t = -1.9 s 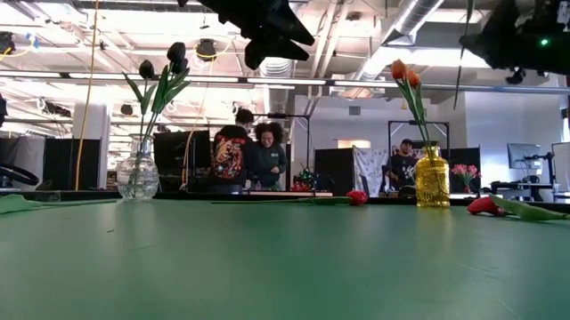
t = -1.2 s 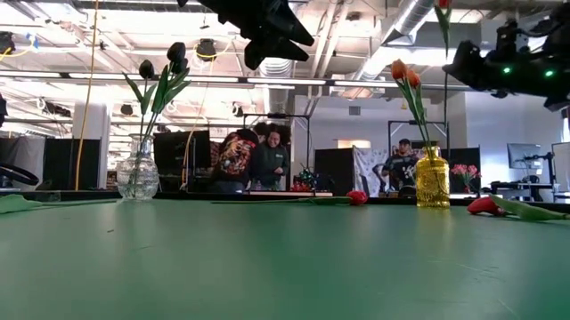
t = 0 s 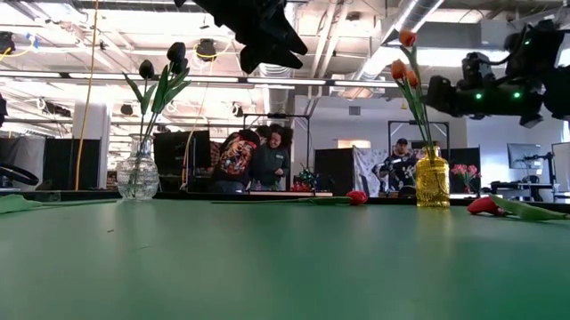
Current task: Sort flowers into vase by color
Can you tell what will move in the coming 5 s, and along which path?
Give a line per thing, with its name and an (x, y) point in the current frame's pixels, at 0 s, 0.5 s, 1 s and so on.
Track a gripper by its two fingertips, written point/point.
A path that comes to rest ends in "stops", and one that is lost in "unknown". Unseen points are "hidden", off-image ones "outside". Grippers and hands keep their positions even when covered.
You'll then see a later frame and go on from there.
orange tulip: (419, 101) (421, 108) (425, 120) (420, 129) stops
robot's left gripper: (300, 65)/(305, 53) (300, 65)/(305, 53) (300, 65)/(305, 52) (294, 70)/(298, 57) (293, 70)/(297, 58) (294, 69)/(297, 56) (295, 68)/(297, 56) (294, 71)/(296, 61) (298, 67)/(299, 57) (300, 61)/(300, 49) (299, 57)/(298, 44)
robot's right gripper: (419, 99)/(419, 99) (419, 106)/(420, 106) (418, 104)/(421, 105) (407, 116)/(412, 118) (408, 104)/(421, 108) (413, 115)/(426, 118) (433, 107)/(445, 108) (451, 86)/(465, 99) (476, 82)/(497, 103) (514, 146)/(542, 151) (528, 204)/(563, 204)

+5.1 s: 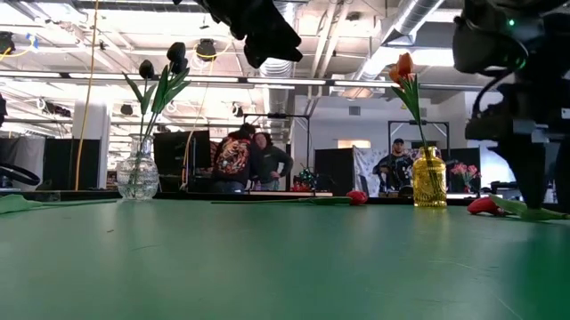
red tulip: (529, 211) (531, 211) (504, 200) (450, 108) (363, 4) (335, 2) (336, 2) (331, 3) hidden hidden hidden
robot's left gripper: (299, 57)/(298, 44) (300, 58)/(300, 45) (301, 56)/(301, 43) (303, 52)/(304, 37) outside outside outside outside outside outside outside
robot's right gripper: (532, 210)/(567, 209) (552, 232)/(566, 232) (518, 209)/(522, 209) (403, 98)/(405, 100) outside outside outside outside outside outside outside/(303, 7)

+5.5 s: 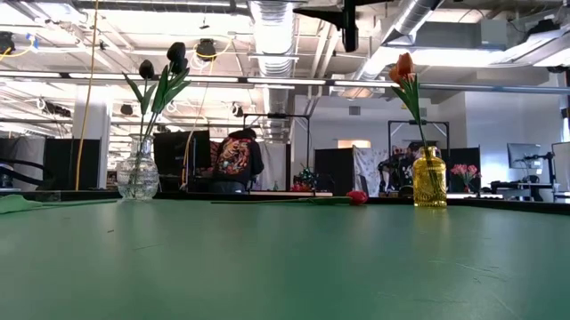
robot's left gripper: outside outside outside outside outside outside outside (86, 40)/(64, 26) (140, 88)/(132, 79) (231, 124)/(233, 120) (295, 160)/(299, 161)
robot's right gripper: outside/(294, 11) outside/(294, 11) outside/(293, 6) outside/(294, 7) outside/(293, 4) outside/(293, 3) outside outside/(295, 13) (298, 17)/(301, 41) (308, 53)/(314, 73) (324, 70)/(330, 92)

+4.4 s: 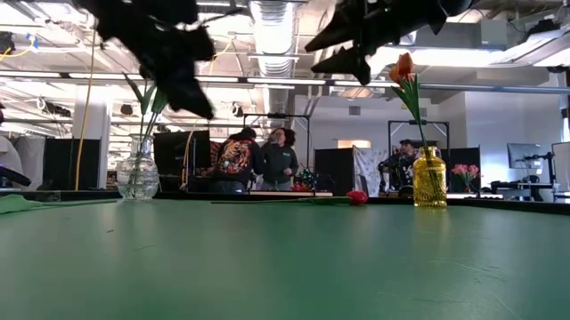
red tulip: (301, 200) (301, 200) (301, 200) (301, 199) (302, 197) (301, 200) (298, 200) (298, 200) (298, 200) (300, 178) (288, 93)
robot's left gripper: (211, 117)/(210, 112) (290, 151)/(293, 151) (292, 186)/(298, 188) (286, 199)/(291, 201) (290, 204)/(292, 205) (286, 200)/(288, 201) (290, 189)/(290, 189) (270, 198)/(273, 199) (263, 206)/(265, 206) (273, 185)/(273, 185) (275, 101)/(275, 101)
robot's right gripper: (306, 49)/(312, 70) (318, 66)/(325, 87) (347, 88)/(354, 110) (350, 90)/(357, 112) (352, 87)/(358, 109) (356, 82)/(361, 106) (365, 77)/(368, 104) (367, 77)/(370, 104) (367, 77)/(370, 104) (366, 77)/(370, 104) (358, 73)/(362, 101)

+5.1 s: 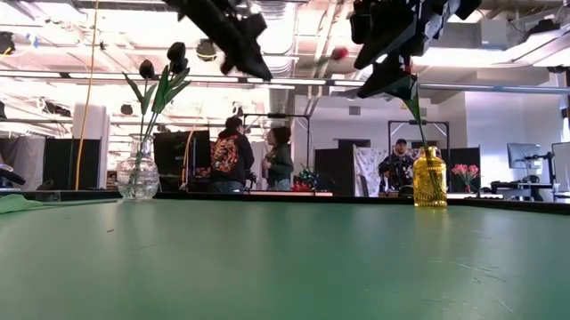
robot's left gripper: (272, 82)/(272, 82) outside outside outside outside outside outside outside outside outside outside
robot's right gripper: (356, 71)/(360, 98) (330, 41)/(333, 73) outside/(295, 18) outside outside outside outside outside outside outside outside

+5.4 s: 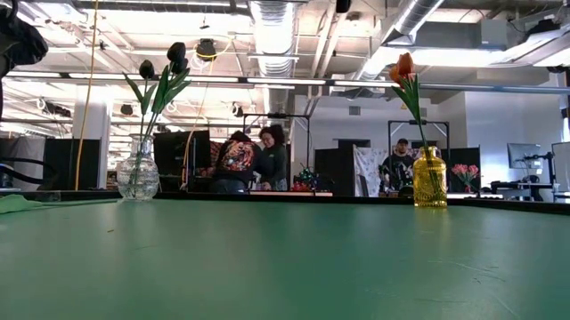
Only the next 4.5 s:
robot's left gripper: outside outside outside outside outside outside outside outside outside (64, 16)/(55, 6)

